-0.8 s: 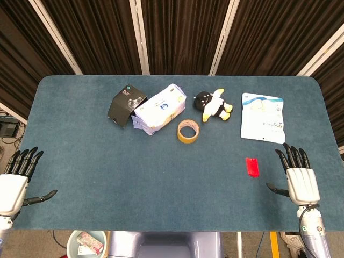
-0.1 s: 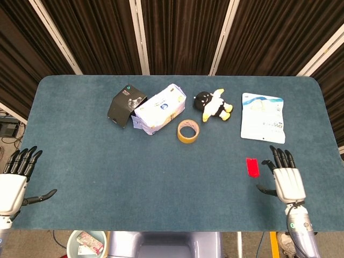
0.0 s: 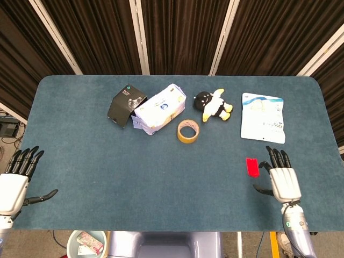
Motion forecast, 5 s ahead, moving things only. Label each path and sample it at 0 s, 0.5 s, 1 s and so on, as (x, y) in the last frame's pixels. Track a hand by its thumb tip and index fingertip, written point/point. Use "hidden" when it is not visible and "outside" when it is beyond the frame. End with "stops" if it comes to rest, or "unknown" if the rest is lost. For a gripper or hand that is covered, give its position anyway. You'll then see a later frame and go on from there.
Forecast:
left hand: (57, 190)/(44, 151) (59, 190)/(47, 151) (61, 190)/(49, 152) stops
right hand: (254, 185)/(260, 167) (251, 179)/(257, 164) (248, 180)/(254, 167) (248, 180)/(254, 167) (250, 178)/(257, 165) (251, 176)/(258, 166) (251, 175)/(256, 169) (251, 174)/(255, 171) (251, 174)/(255, 173) (251, 173)/(254, 172) (252, 171)/(255, 169)

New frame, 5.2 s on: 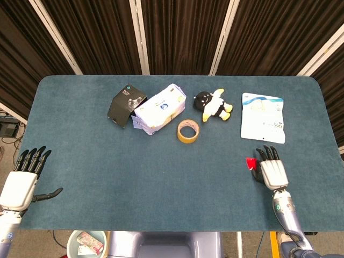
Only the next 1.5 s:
red tape strip: (252, 163) (253, 160) (252, 148) (257, 140)
right hand: (253, 169)/(256, 167) (257, 162)/(260, 161) (258, 152)/(262, 152) (264, 144)/(268, 145)

